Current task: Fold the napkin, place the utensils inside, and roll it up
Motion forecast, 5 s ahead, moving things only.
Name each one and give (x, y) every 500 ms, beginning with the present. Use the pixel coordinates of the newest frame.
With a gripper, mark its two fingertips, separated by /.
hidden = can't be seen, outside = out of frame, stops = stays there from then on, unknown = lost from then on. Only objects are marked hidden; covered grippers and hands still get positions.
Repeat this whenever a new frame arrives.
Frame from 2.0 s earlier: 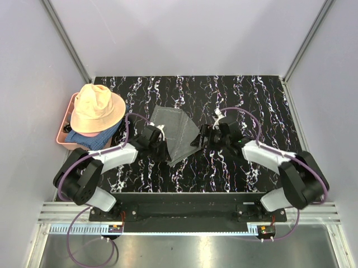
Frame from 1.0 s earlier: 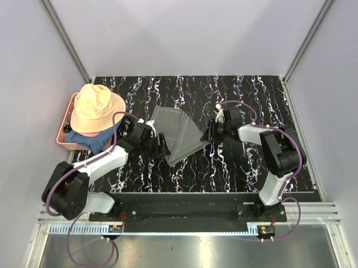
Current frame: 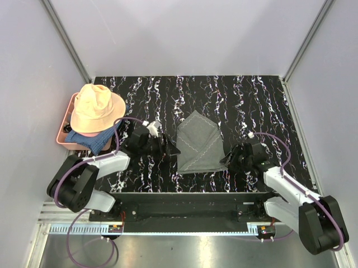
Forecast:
robot's left gripper: (170, 154)/(180, 152) (174, 158)/(183, 154) (174, 168)/(182, 165) (178, 170)/(184, 168) (180, 170)/(181, 170) (179, 160)/(179, 160) (176, 158)/(176, 158) (174, 158)/(174, 158) (173, 158)/(173, 158) (172, 157)/(172, 157) (163, 156)/(169, 153)
robot's right gripper: (221, 162)/(226, 165) (219, 159)/(230, 165) (219, 157)/(230, 162) (218, 156)/(230, 161) (216, 156)/(228, 161) (200, 160)/(211, 157) (182, 163)/(194, 153) (176, 170)/(188, 158) (184, 163)/(193, 157) (189, 164)/(192, 161) (187, 168)/(187, 168)

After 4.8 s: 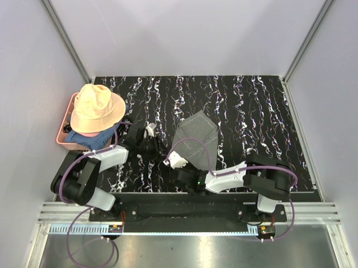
robot's left gripper: (170, 157)/(173, 155) (156, 156)/(163, 154) (157, 152)/(169, 153) (161, 149)/(174, 153) (168, 144)/(179, 149) (175, 144)/(181, 147) (171, 144)/(181, 147) (166, 148)/(178, 151) (172, 157)/(182, 158) (182, 155)/(190, 154) (184, 151)/(191, 150)
robot's right gripper: (189, 165)/(189, 165) (185, 165)/(185, 165) (182, 164)/(182, 164) (183, 160)/(183, 160) (186, 160)/(186, 160) stops

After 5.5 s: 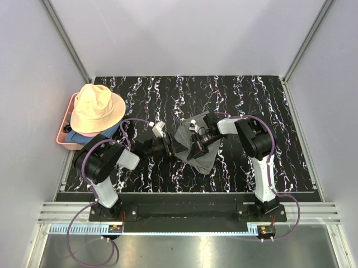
robot's right gripper: (188, 160)/(188, 160) (190, 157)/(196, 158) (194, 162)/(204, 156) (193, 168)/(204, 161) (198, 170)/(206, 166) (201, 170)/(201, 170) (198, 170)/(198, 170) (197, 170)/(197, 170) (197, 168)/(199, 168) (195, 166)/(203, 164) (197, 172)/(205, 168)

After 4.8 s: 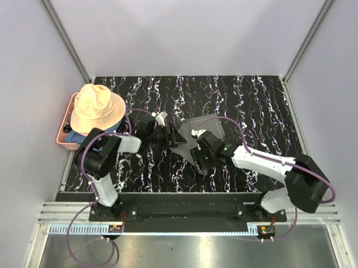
robot's left gripper: (177, 145)/(186, 141) (177, 145)/(186, 141) (176, 145)/(185, 141) (175, 144)/(184, 140) (175, 144)/(184, 140) (175, 144)/(184, 140) (175, 143)/(184, 140) (173, 142)/(183, 138) (164, 138)/(176, 135) (166, 140)/(175, 138) (172, 141)/(173, 141)
robot's right gripper: (196, 169)/(205, 164) (197, 173)/(203, 169) (195, 173)/(195, 173) (196, 174)/(196, 174) (194, 169)/(200, 170) (184, 152)/(191, 150) (187, 155)/(190, 155) stops

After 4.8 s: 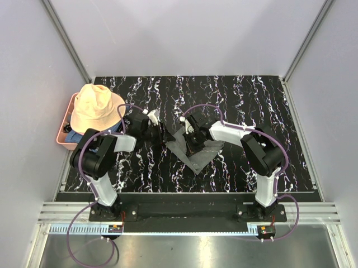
grey cloth napkin: (199, 143) (199, 143) (199, 143) (199, 143) (198, 143) (193, 150) (191, 154) stops
robot's left gripper: (169, 140)/(175, 139) (173, 142)/(173, 142) (172, 144)/(172, 144) (172, 145)/(172, 145) (172, 145)/(172, 145) (159, 145)/(169, 142) (156, 152)/(166, 150) (160, 155)/(168, 153) (165, 155)/(165, 155) stops
robot's right gripper: (188, 156)/(188, 156) (186, 154)/(192, 151) (172, 159)/(179, 152) (177, 160)/(183, 154) (181, 155)/(182, 155) (177, 163)/(177, 163) (177, 167)/(177, 167) (176, 166)/(176, 166) (176, 163)/(176, 163) (175, 163)/(181, 155) (175, 169)/(181, 159)

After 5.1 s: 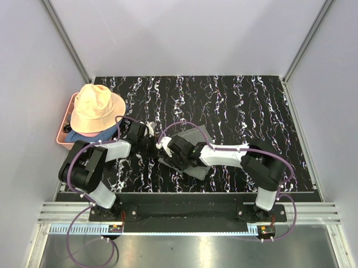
robot's left gripper: (166, 156)/(166, 156) (161, 152)/(168, 150) (153, 158)/(162, 155) (158, 150)/(165, 149) (165, 153)/(168, 152) (168, 153)/(168, 153) (169, 152)/(169, 152) (170, 151)/(170, 151) (168, 148)/(173, 147) (156, 148)/(164, 145) (160, 148)/(167, 147)
robot's right gripper: (177, 168)/(181, 161) (177, 167)/(177, 167) (177, 168)/(177, 167) (178, 167)/(178, 167) (178, 167)/(179, 167) (177, 165)/(181, 164) (181, 156)/(190, 149) (179, 166)/(186, 156) (181, 159)/(183, 157) (179, 164)/(180, 162) (180, 164)/(181, 163)

